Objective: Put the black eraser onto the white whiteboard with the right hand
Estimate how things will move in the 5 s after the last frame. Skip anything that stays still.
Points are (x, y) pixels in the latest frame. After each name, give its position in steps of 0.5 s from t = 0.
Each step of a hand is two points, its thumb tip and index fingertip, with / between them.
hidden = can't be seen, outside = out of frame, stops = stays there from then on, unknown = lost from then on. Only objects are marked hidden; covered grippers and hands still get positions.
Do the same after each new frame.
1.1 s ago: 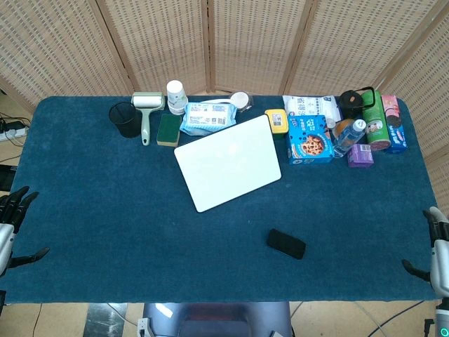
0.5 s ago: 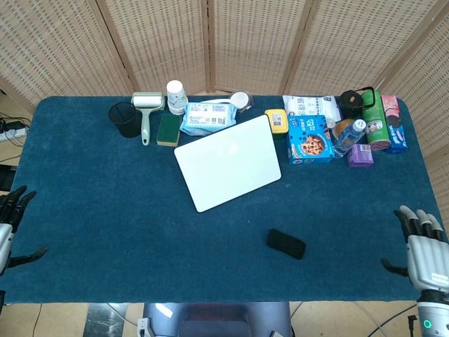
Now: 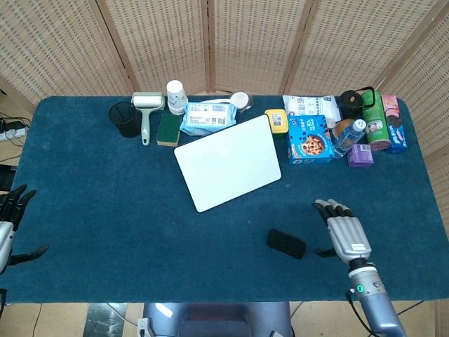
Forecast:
black eraser: (286, 244) (286, 244) (286, 244) (286, 238) (285, 227) (282, 185) (251, 162) (245, 157) (246, 158) (245, 164) (246, 166)
left hand: (48, 246)/(37, 190) (46, 245)/(33, 189) (46, 245)/(33, 189) (46, 245)/(33, 189) (46, 245)/(33, 189) (46, 246)/(32, 190) (45, 246)/(32, 190) (43, 245)/(29, 189) stops
right hand: (314, 251)/(312, 204) (293, 258)/(290, 214) (289, 260)/(284, 220) (287, 253)/(284, 219) (285, 241)/(287, 212) (283, 201)/(286, 173) (250, 174)/(256, 149) (244, 170)/(249, 146) (244, 170)/(250, 147) (242, 175)/(249, 152) (243, 178)/(249, 155)

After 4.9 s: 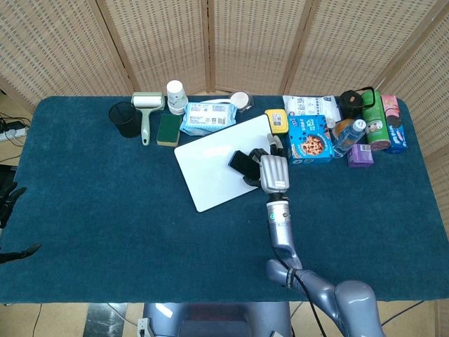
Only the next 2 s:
right hand: (243, 177)/(250, 154) (242, 180)/(248, 157) (248, 179)/(257, 141) (258, 180)/(269, 134) (322, 205)/(331, 155)

